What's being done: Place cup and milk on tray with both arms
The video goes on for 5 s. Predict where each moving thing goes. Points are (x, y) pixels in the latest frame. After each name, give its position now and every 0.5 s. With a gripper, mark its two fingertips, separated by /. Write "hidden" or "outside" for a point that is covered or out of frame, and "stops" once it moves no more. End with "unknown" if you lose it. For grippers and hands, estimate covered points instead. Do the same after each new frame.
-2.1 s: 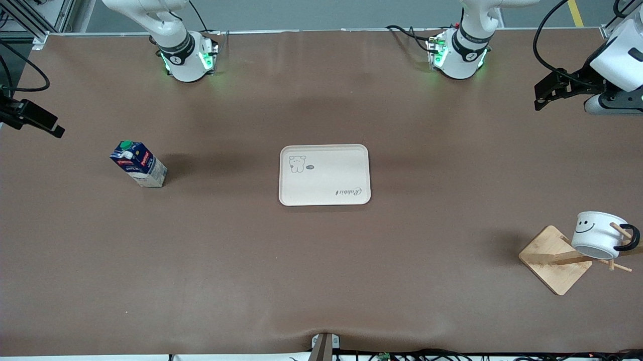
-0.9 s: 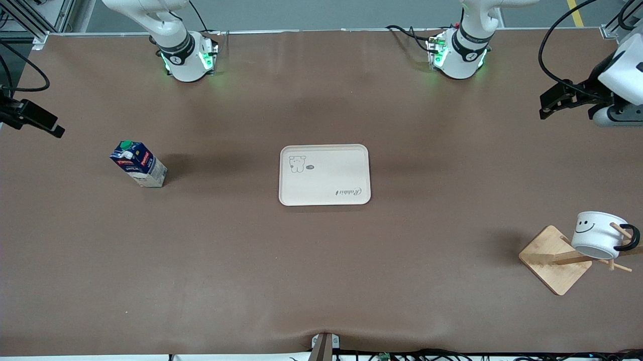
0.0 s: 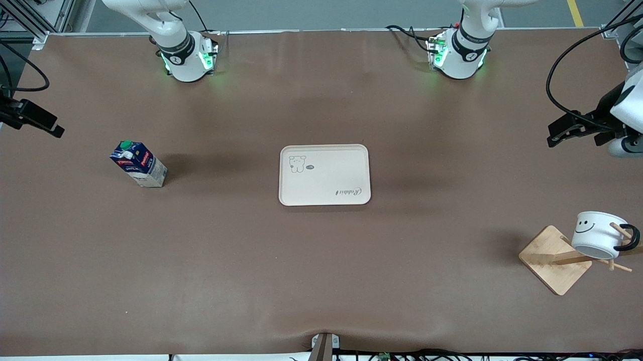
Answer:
robot's left gripper: (550, 144)/(594, 142) (548, 149)/(590, 148) (550, 152)/(591, 150) (558, 176)/(595, 172) (547, 185)/(581, 181) (560, 189)/(596, 186) (558, 191)/(594, 189) (554, 192)/(590, 190) (570, 192)/(609, 190) (597, 200)/(632, 192) (604, 215)/(625, 203)

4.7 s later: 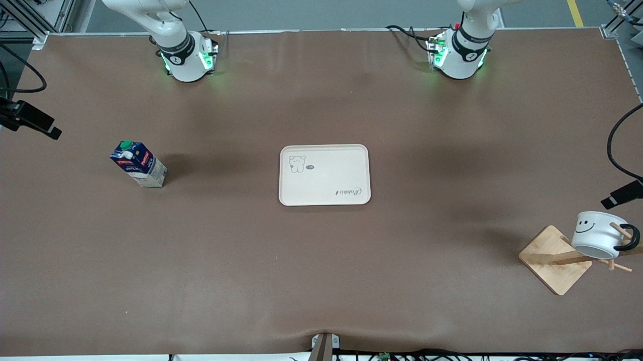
white smiley mug: (601, 235) (601, 235) (601, 235) (602, 236) (601, 229) (595, 224) (588, 218) (581, 211) (558, 209) (519, 208) (479, 207)
robot's left gripper: (605, 205)/(635, 195) (595, 222)/(611, 209) (589, 229)/(602, 216) (584, 232)/(592, 224) (580, 231)/(583, 228) (579, 230)/(580, 229) (569, 222)/(571, 221) (562, 213)/(564, 213) (546, 211)/(548, 210) (503, 207)/(506, 207) (457, 203)/(460, 202)
robot's right gripper: (20, 128)/(57, 135) (19, 128)/(57, 135) (20, 128)/(58, 136) (21, 129)/(59, 137) (23, 131)/(60, 139) (29, 136)/(66, 144) (29, 136)/(66, 144) (34, 140)/(70, 148) (49, 152)/(84, 161) (65, 155)/(98, 163) (83, 158)/(113, 166)

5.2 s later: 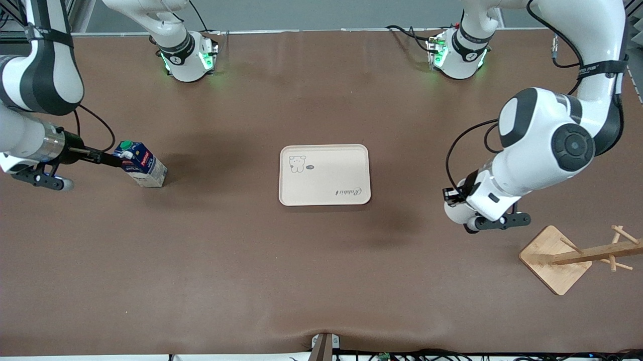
white smiley mug: (466, 207) (454, 197) (438, 190) (418, 185) (397, 180) hidden hidden hidden hidden hidden hidden
blue milk carton: (140, 164) (140, 164) (140, 164) (140, 164) (140, 164) (140, 164) (136, 163) (130, 161) (120, 158) (139, 161) (189, 162)
robot's left gripper: (449, 201)/(452, 201) (431, 191)/(434, 191) (436, 183)/(439, 183) (417, 178)/(419, 178) (398, 173)/(400, 173) (370, 164)/(372, 164) (348, 168)/(350, 168) (333, 171)/(335, 170) (338, 164)/(340, 163) (340, 163)/(342, 162) (336, 166)/(346, 162)
robot's right gripper: (90, 155)/(119, 163) (102, 149)/(130, 156) (107, 150)/(134, 155) (109, 149)/(136, 153) (113, 148)/(139, 151) (119, 149)/(135, 151) (119, 147)/(132, 149) (108, 145)/(121, 147) (96, 142)/(111, 143) (116, 146)/(130, 146) (167, 139)/(182, 141)

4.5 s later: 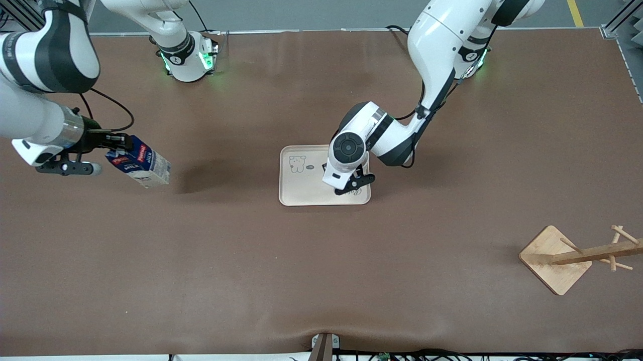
blue milk carton: (139, 161) (189, 162) (240, 163) (275, 163) (295, 162) stops
robot's left gripper: (340, 163)/(342, 162) (336, 166)/(346, 162) (333, 181)/(358, 170) (416, 206)/(444, 192) (498, 210)/(529, 198) (530, 188)/(567, 177) (551, 169)/(592, 160) (556, 143)/(600, 137) (552, 128)/(596, 122) (556, 128)/(600, 123) (550, 126)/(592, 123)
robot's right gripper: (116, 146)/(130, 146) (167, 139)/(182, 141) (225, 142)/(238, 146) (277, 145)/(290, 150) (285, 146)/(298, 150) (283, 143)/(304, 149) (263, 141)/(292, 151) (197, 138)/(230, 152) (95, 149)/(131, 159) (40, 152)/(80, 158) (22, 144)/(62, 149)

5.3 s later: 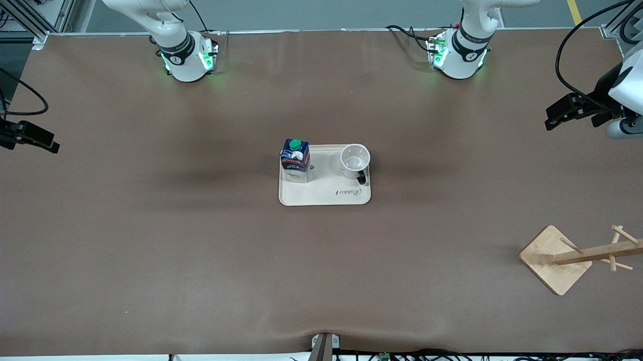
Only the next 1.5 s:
robot's right gripper: (15, 145)/(55, 149) (1, 131)/(42, 134) stops

